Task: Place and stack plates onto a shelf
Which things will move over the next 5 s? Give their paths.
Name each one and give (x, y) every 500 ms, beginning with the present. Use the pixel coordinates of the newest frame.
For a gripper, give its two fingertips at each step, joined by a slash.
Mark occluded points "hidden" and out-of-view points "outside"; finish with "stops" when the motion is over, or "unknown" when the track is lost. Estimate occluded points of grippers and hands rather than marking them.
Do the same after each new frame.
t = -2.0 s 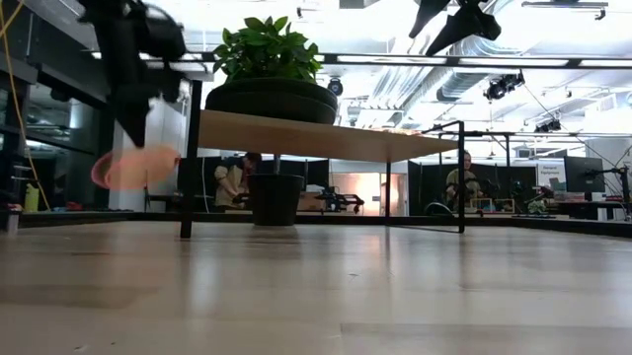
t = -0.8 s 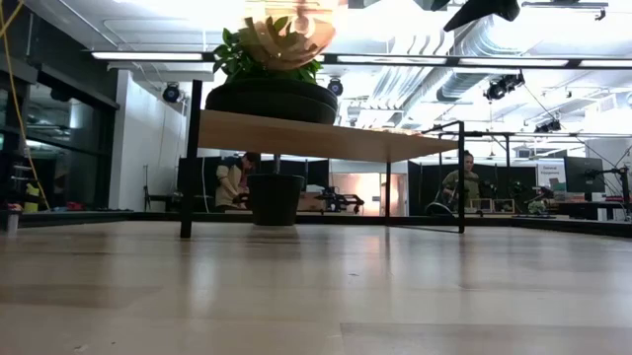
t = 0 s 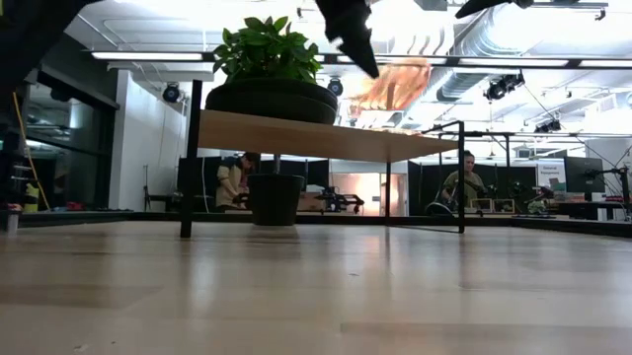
translucent orange plate: (393, 87) (383, 112) (383, 117) (384, 125) (385, 131) stops
robot's left gripper: (375, 77)/(375, 77) (371, 104)/(371, 104) (371, 103)/(372, 104) (362, 97)/(365, 101) outside outside outside outside outside stops
robot's right gripper: (444, 1)/(456, 16) (444, 2)/(456, 17) (444, 2)/(456, 17) (444, 2)/(456, 17) (439, 10)/(450, 25) (453, 9)/(461, 29) (592, 18)/(591, 50) outside outside outside outside

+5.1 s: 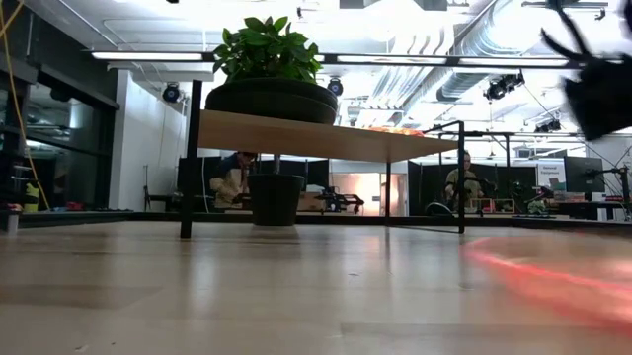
translucent orange plate: (602, 281) (563, 294) (549, 290) (535, 287) (505, 239) (410, 34) (377, 35) (393, 93) (380, 116) (378, 120) (379, 124)
robot's right gripper: outside (577, 126)/(577, 126) (593, 200)/(622, 243) (579, 270)/(609, 298) (589, 276)/(590, 277) (457, 72)/(457, 72) (379, 32)/(379, 32) (430, 84)/(430, 84) (414, 110)/(414, 110) (414, 111)/(414, 111) (409, 107)/(417, 113)

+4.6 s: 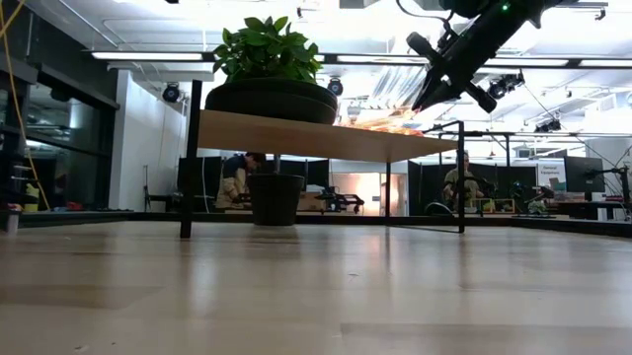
robot's left gripper: outside outside outside outside outside outside outside outside outside (189, 10)/(189, 10) (178, 32)/(178, 32)
robot's right gripper: (414, 111)/(414, 111) (406, 104)/(416, 113) (413, 80)/(425, 93) outside outside outside outside outside outside outside outside

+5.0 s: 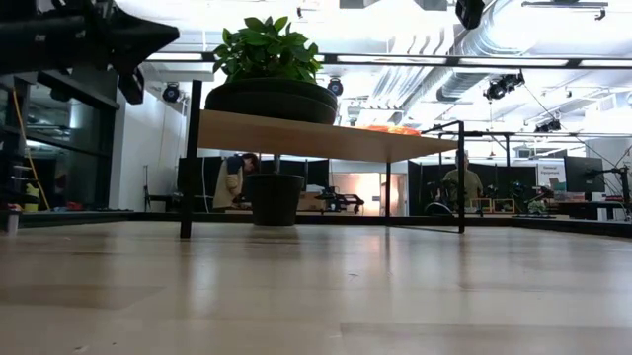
robot's left gripper: (177, 32)/(177, 32) (168, 42)/(168, 42) (156, 60)/(156, 60) (160, 80)/(160, 80) stops
robot's right gripper: outside outside outside outside outside outside (478, 13)/(477, 14) (501, 37)/(501, 37) (512, 72)/(512, 72) (500, 88)/(500, 88) (500, 88)/(500, 88)

